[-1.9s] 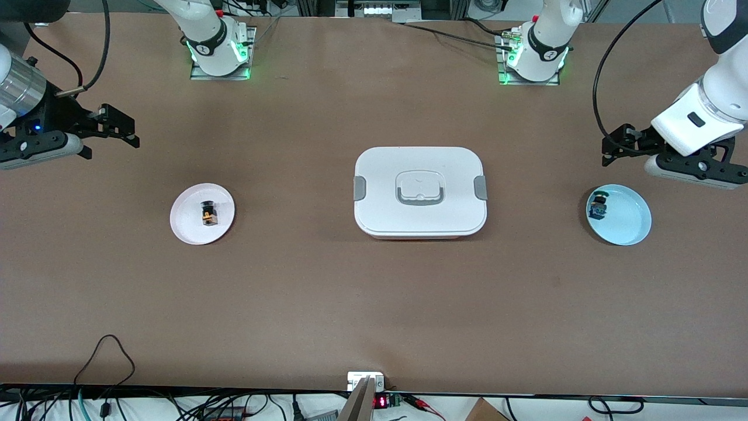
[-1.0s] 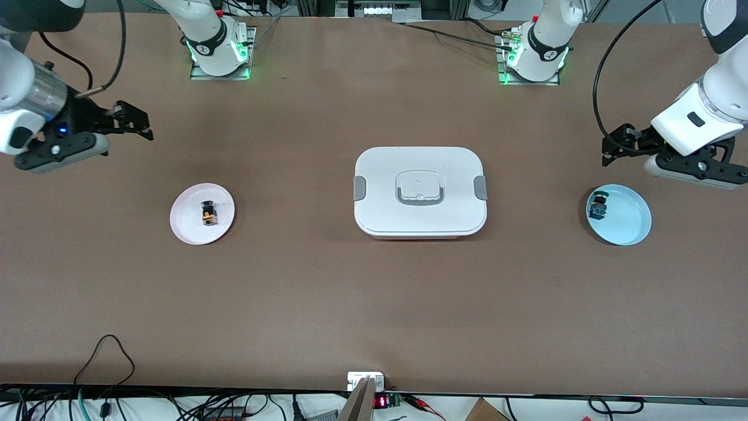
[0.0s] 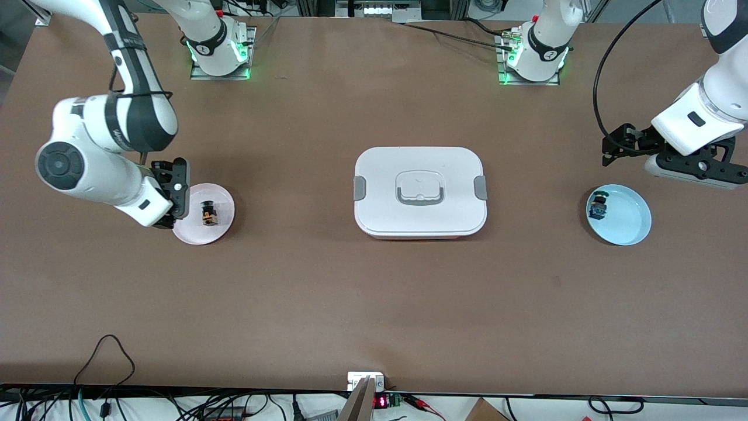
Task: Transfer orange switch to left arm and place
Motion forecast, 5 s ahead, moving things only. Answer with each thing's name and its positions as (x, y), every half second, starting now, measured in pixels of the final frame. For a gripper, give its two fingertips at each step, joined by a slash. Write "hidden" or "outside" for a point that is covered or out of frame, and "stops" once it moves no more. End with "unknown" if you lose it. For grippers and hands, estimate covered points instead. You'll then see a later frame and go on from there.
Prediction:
orange and black switch: (209, 213) (209, 213) (209, 213) (209, 213) (209, 213) (209, 213) (209, 213) (209, 213) (210, 213) (221, 208) (243, 204)
robot's right gripper: (177, 216)/(179, 182) (206, 223)/(199, 194) (211, 224)/(202, 196) (205, 222)/(197, 195) (207, 222)/(199, 195) (209, 225)/(202, 198) (209, 224)/(202, 197) (209, 224)/(202, 198) (210, 221)/(205, 201) (218, 219)/(215, 198) (237, 212)/(234, 186)

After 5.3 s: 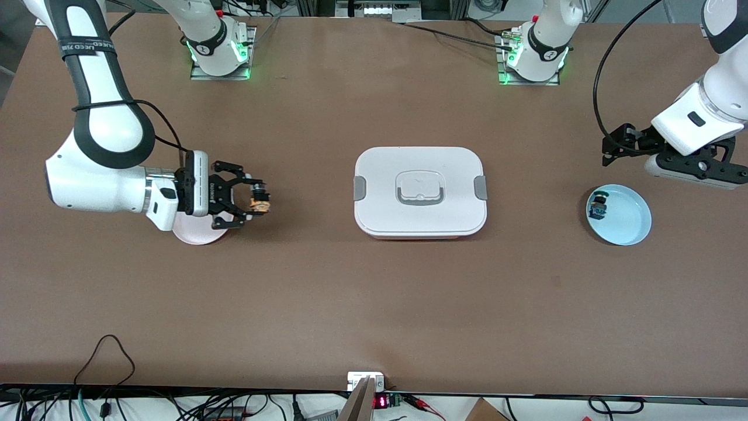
orange and black switch: (261, 201) (312, 189) (363, 177) (414, 165) (413, 166) (413, 167) (413, 167) (413, 165) (417, 162) (440, 162) (475, 167)
robot's left gripper: (605, 162)/(653, 172) (606, 163)/(654, 172) (585, 146)/(627, 158) (522, 116)/(541, 134) (487, 155)/(486, 168) (437, 165)/(434, 177) (408, 158)/(407, 165) (408, 159)/(407, 163) (408, 154)/(408, 159) (431, 153)/(436, 161) (491, 159)/(500, 168)
robot's right gripper: (262, 212)/(262, 184) (324, 204)/(325, 172) (392, 187)/(397, 154) (413, 177)/(419, 143) (411, 179)/(418, 145) (411, 180)/(418, 145) (411, 180)/(418, 146) (412, 179)/(419, 144) (404, 184)/(414, 138) (347, 196)/(351, 146) (239, 168)/(237, 117)

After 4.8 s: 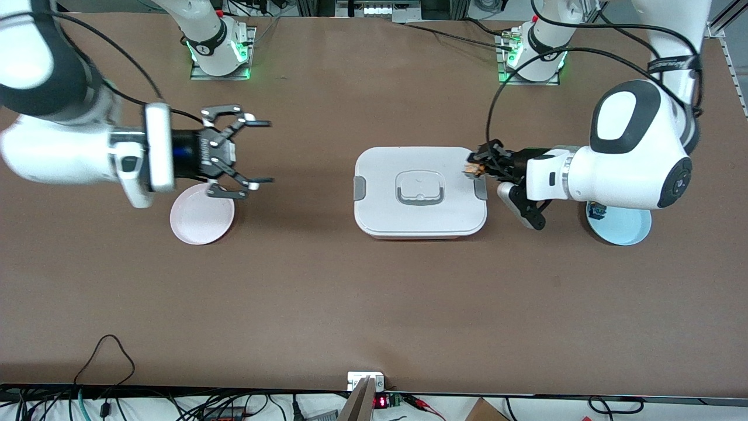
orange and black switch: (475, 167) hidden hidden hidden hidden (625, 209) stops
robot's left gripper: (466, 158)/(474, 167) (538, 171)/(547, 181) (614, 203)/(621, 215) (643, 214)/(646, 226) (634, 211)/(634, 222) (626, 205)/(626, 216) (627, 200)/(624, 226) (644, 186)/(646, 219) (627, 176)/(643, 206) (625, 170)/(656, 194) (638, 183)/(682, 191)
robot's right gripper: (276, 178)/(274, 127) (168, 151)/(181, 105) (100, 133)/(136, 104) (77, 140)/(120, 120) (80, 154)/(126, 141) (92, 153)/(136, 141) (91, 154)/(135, 141) (86, 157)/(131, 144) (84, 160)/(129, 148) stops

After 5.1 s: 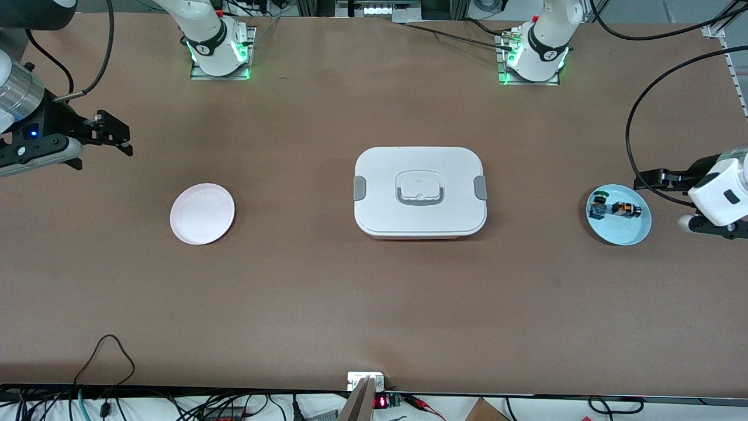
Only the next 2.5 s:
robot's left gripper: (637, 185)/(682, 190) (628, 181)/(674, 179) (617, 175)/(660, 175) stops

